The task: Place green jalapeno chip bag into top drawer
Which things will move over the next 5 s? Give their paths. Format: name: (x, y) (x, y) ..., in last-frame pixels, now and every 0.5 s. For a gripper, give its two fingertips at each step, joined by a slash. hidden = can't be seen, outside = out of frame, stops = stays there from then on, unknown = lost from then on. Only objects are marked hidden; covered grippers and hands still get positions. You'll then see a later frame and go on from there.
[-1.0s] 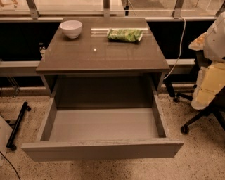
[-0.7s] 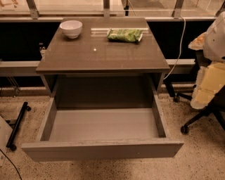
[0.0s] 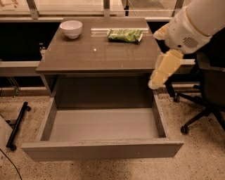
robot gripper with yellow fingers: (153, 87)/(154, 36) (132, 77)/(135, 31) (122, 72)/(128, 29) (117, 68)/(128, 29) (109, 59)/(126, 27) (107, 50)/(121, 25) (107, 46)/(120, 24) (107, 43)/(120, 24) (108, 43)/(120, 26) (108, 42)/(120, 27) (109, 41)/(120, 28)

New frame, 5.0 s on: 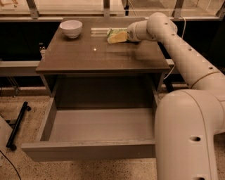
green jalapeno chip bag: (125, 36) (126, 35) (128, 35) (127, 34) (126, 33) (120, 28) (115, 19) hidden hidden hidden hidden
robot gripper with yellow fingers: (109, 41)/(120, 28) (110, 40)/(121, 28) (112, 40)/(121, 29) (115, 39)/(120, 31) (119, 37)/(121, 32) (118, 29)/(120, 25) (117, 19)/(119, 15) outside outside outside outside

